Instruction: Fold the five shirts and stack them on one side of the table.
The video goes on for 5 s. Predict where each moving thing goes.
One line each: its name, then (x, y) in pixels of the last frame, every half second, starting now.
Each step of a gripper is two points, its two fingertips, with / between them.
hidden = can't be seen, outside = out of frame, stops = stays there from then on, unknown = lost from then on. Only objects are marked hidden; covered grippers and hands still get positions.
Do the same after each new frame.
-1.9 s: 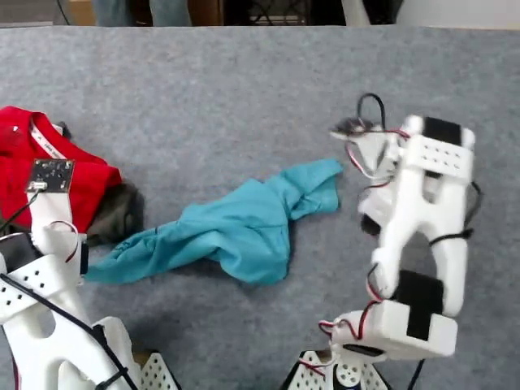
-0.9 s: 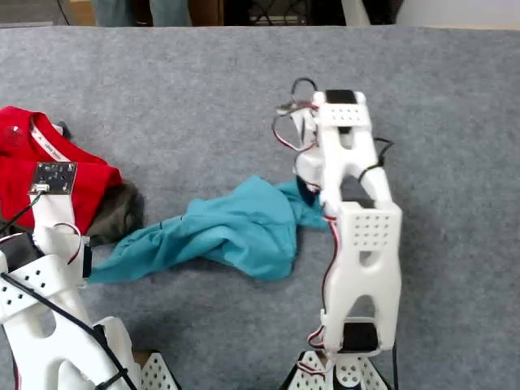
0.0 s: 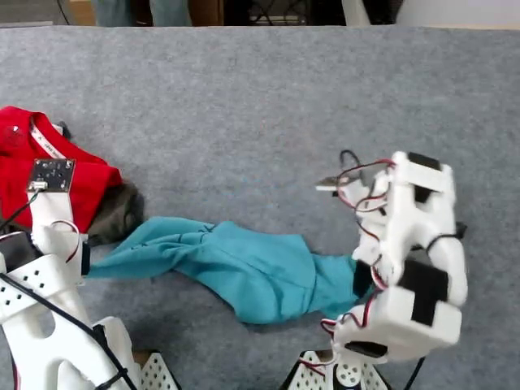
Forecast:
teal T-shirt: (246, 266) (246, 266) (246, 266) (246, 266) (246, 266) (246, 265) (247, 243) (257, 228) (278, 223) (300, 219) (270, 158)
left gripper: (76, 273)/(83, 271) (76, 272)/(83, 271) (76, 271)/(83, 270) (76, 271)/(83, 270) (76, 269)/(82, 267) (76, 269)/(82, 267) (70, 239)/(77, 236) (56, 216)/(64, 213) (31, 203)/(38, 200) (5, 190)/(12, 188) (77, 82)/(88, 77)
right gripper: (359, 294)/(366, 289) (343, 251)/(361, 229) (306, 244)/(322, 224) (296, 245)/(314, 227) (291, 246)/(306, 233) (291, 245)/(297, 241) (303, 192)/(309, 188) (342, 146)/(348, 143) (423, 111)/(426, 111) (504, 76)/(504, 80) (450, 22)/(458, 22)

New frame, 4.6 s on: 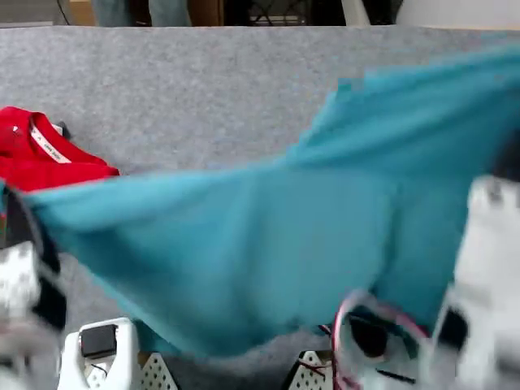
teal T-shirt: (305, 218) (262, 143) (264, 124) (289, 158) (315, 193) (317, 195) (305, 175) (292, 156) (294, 159) (297, 176) (298, 195)
left gripper: (0, 187)/(6, 185) (97, 55)/(109, 50) (114, 28)/(123, 26) (88, 63)/(104, 61) (63, 97)/(84, 96) (80, 101)/(99, 99) (124, 84)/(138, 82) (169, 67)/(177, 65) (170, 82)/(178, 81) (167, 140)/(175, 140) (175, 217)/(182, 219)
right gripper: (518, 69)/(518, 73) (432, 10)/(442, 10) (451, 0)/(461, 0) (480, 22)/(486, 24) (508, 44)/(510, 49) (498, 49)/(500, 53) (462, 44)/(467, 45) (426, 38)/(434, 37) (425, 44)/(434, 43) (416, 87)/(424, 85) (410, 160)/(418, 157)

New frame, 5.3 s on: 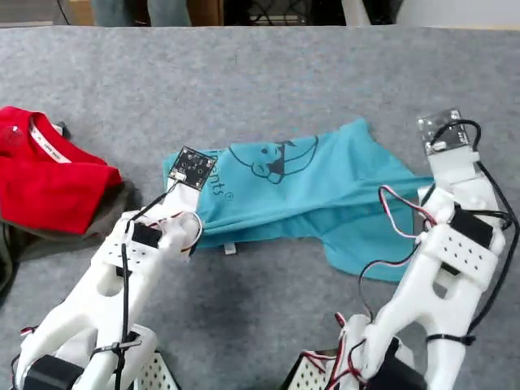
left gripper: (181, 233)/(188, 236) (165, 231)/(171, 232) (168, 231)/(175, 233) (172, 232)/(178, 235) (173, 233)/(180, 236) (173, 235)/(180, 237) (173, 235)/(180, 237) (173, 228)/(180, 230) (174, 220)/(180, 222) (174, 214)/(180, 216) (174, 214)/(180, 216)
right gripper: (432, 184)/(440, 182) (431, 219)/(453, 210) (389, 216)/(406, 202) (348, 213)/(358, 194) (318, 216)/(328, 197) (310, 227)/(314, 221) (328, 219)/(333, 213) (333, 222)/(339, 216) (339, 224)/(344, 219) (344, 224)/(350, 219) (349, 217)/(357, 210)

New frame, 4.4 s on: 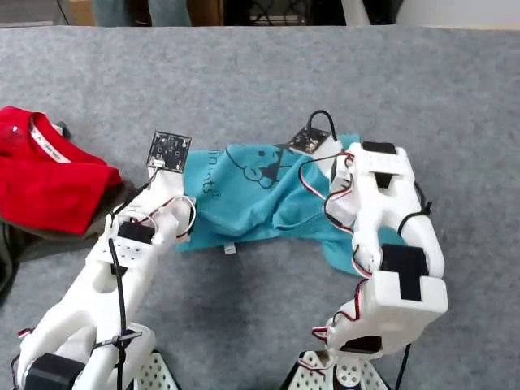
right gripper: (343, 226)/(349, 221) (348, 218)/(356, 211) (353, 211)/(362, 202) (354, 205)/(365, 194) (338, 205)/(349, 191) (339, 211)/(345, 204) (369, 223)/(380, 210) (362, 238)/(375, 223) (363, 234)/(370, 227) (379, 191)/(385, 186) (417, 202)/(435, 185)

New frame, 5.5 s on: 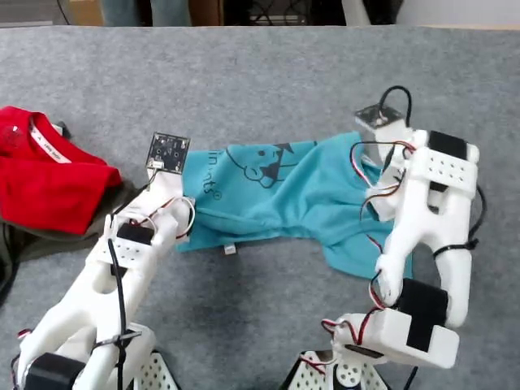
teal T-shirt: (298, 198) (298, 198) (298, 198) (298, 198) (298, 198) (299, 196) (317, 156) (353, 143) (341, 187) (288, 195) (267, 199)
left gripper: (173, 215)/(180, 217) (178, 219)/(184, 221) (178, 219)/(184, 221) (178, 219)/(184, 221) (178, 219)/(184, 221) (179, 186)/(186, 187) (155, 67)/(169, 68) (77, 70)/(97, 71) (113, 115)/(128, 116) (155, 81)/(165, 81) (163, 99)/(170, 99)
right gripper: (376, 215)/(397, 202) (381, 226)/(403, 215) (384, 229)/(401, 221) (381, 228)/(391, 224) (378, 228)/(385, 224) (403, 171)/(410, 168) (513, 62)/(518, 63) (518, 28)/(518, 34) (518, 45)/(518, 50) (482, 16)/(489, 17) (399, 75)/(412, 68)

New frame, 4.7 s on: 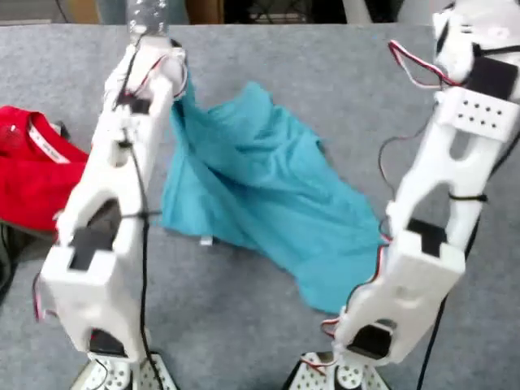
teal T-shirt: (266, 198) (268, 199) (267, 199) (267, 199) (266, 201) (266, 203) (263, 212) stops
red shirt: (42, 172) (42, 172) (42, 172) (42, 172) (42, 172) (42, 172) (36, 174) (29, 175) stops
left gripper: (172, 67)/(180, 67) (157, 120)/(164, 120) (152, 143)/(159, 143) (149, 148)/(155, 147) (141, 150)/(148, 149) (133, 153)/(139, 151) (110, 165)/(117, 162) (97, 174)/(102, 171) stops
right gripper: (467, 4)/(477, 4) (354, 123)/(369, 111) (324, 170)/(338, 156) (354, 206)/(362, 198) (356, 221)/(363, 216) (348, 232)/(355, 227) (366, 251)/(376, 241) (356, 203)/(372, 185) (317, 149)/(334, 131) (291, 142)/(307, 126) (271, 136)/(286, 122)

